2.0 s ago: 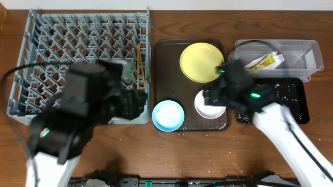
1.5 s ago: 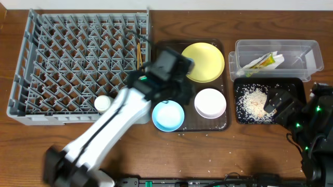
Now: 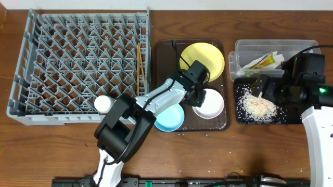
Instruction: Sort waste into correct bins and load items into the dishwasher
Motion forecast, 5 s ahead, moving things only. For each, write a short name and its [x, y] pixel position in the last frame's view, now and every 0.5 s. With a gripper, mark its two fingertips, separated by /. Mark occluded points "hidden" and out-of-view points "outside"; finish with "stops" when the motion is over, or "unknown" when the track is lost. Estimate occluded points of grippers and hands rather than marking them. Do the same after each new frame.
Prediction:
pale pink bowl: [208, 103] [176, 79] [119, 57] [100, 56] [104, 59] [110, 64] [115, 68] [116, 69] [116, 69] [118, 69] [124, 71]
robot's left gripper: [198, 99]/[199, 99] [172, 68]/[173, 68] [100, 52]/[101, 52] [89, 54]/[90, 54] [93, 55]/[93, 56] [99, 54]/[104, 56] [115, 55]/[126, 60] [129, 53]/[135, 54] [93, 59]/[94, 59] [102, 67]/[103, 67] [123, 65]/[124, 64]

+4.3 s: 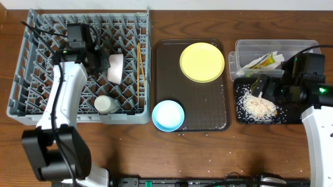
pale pink bowl: [116, 69] [122, 70] [125, 71] [126, 71] [126, 71] hidden hidden [127, 71] stops
light blue bowl: [168, 115] [168, 115] [168, 115] [168, 115] [168, 115] [168, 115] [168, 115] [174, 112] [183, 110] [186, 111] [189, 112]
robot's left gripper: [99, 64]/[100, 64] [114, 65]/[115, 64] [132, 65]/[133, 65] [122, 63]/[123, 63] [129, 66]/[129, 66] [133, 66]/[137, 66] [169, 89]/[171, 90] [173, 111]/[174, 111] [197, 112]/[199, 112] [172, 101]/[184, 105] [175, 107]/[176, 108]

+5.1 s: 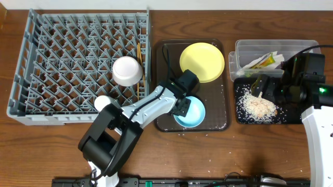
light blue bowl: [189, 112] [176, 83] [167, 57] [177, 45] [177, 45] hidden hidden hidden [191, 98] [191, 98] [195, 98]
robot's left gripper: [177, 108]/[178, 108] [160, 79]/[161, 80] [138, 70]/[139, 71] [155, 50]/[167, 52] [166, 49]/[178, 52] [178, 46]/[187, 55] [181, 56]/[182, 57] [187, 79]/[188, 80] [195, 102]/[207, 108] [171, 85]/[181, 86] [183, 97]/[184, 98]

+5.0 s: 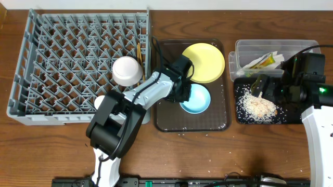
light blue bowl: [195, 98] [184, 87] [129, 70] [73, 57] [69, 61] [70, 62] [73, 62] [81, 64] [90, 68] hidden hidden
robot's left gripper: [183, 97]/[184, 98] [176, 92]/[177, 92] [99, 49]/[100, 49] [61, 54]/[62, 55] [60, 59]/[60, 59] [56, 60]/[56, 60] [63, 59]/[65, 59] [66, 55]/[78, 61] [89, 41]/[106, 46] [69, 66]/[71, 66] [88, 66]/[89, 66]

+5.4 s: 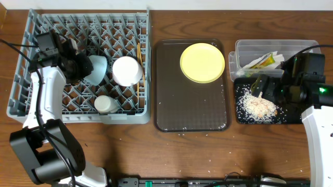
yellow plate: [202, 62] [202, 62] [202, 62] [202, 62] [202, 62] [202, 62] [202, 62] [208, 70] [214, 77] [213, 85] [208, 85]
black tray with rice: [271, 101] [271, 101] [271, 101] [271, 101] [271, 101] [271, 101] [271, 101] [274, 102] [278, 104] [280, 105] [280, 105]
robot's left gripper: [90, 67]/[91, 67] [86, 68]/[87, 68] [98, 67]/[99, 67] [106, 65]/[108, 64] [148, 68]/[160, 69] [157, 74]/[175, 79] [146, 73]/[167, 79] [134, 82]/[157, 86] [132, 84]/[155, 87] [124, 77]/[150, 77] [118, 77]/[145, 75]
robot's right gripper: [253, 87]/[278, 98] [253, 87]/[278, 98] [253, 87]/[278, 98] [253, 87]/[278, 98] [253, 87]/[278, 98] [253, 85]/[278, 96] [224, 76]/[242, 79] [194, 80]/[205, 75] [199, 87]/[202, 86] [195, 95]/[195, 95] [192, 93]/[197, 90]

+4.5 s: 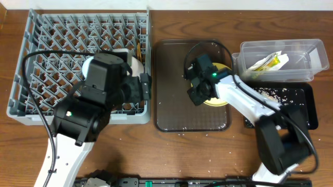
yellow plate: [213, 85] [208, 85] [204, 85] [197, 85] [187, 85] [180, 86] [177, 89] [160, 84] [126, 72] [91, 60] [71, 53]
robot's left gripper: [124, 77]/[150, 77] [118, 77]/[145, 75] [118, 79]/[145, 77] [117, 81]/[144, 80] [117, 83]/[146, 81] [130, 77]/[157, 77] [142, 79]/[163, 80] [154, 79]/[156, 80] [92, 67]/[95, 67] [69, 56]/[72, 57] [57, 57]/[60, 57]
robot's right gripper: [195, 95]/[195, 95] [192, 93]/[197, 90] [208, 103]/[223, 108] [214, 102]/[216, 103] [209, 97]/[209, 97] [205, 79]/[205, 79] [196, 75]/[196, 75] [193, 76]/[199, 71] [203, 72]/[225, 66] stops

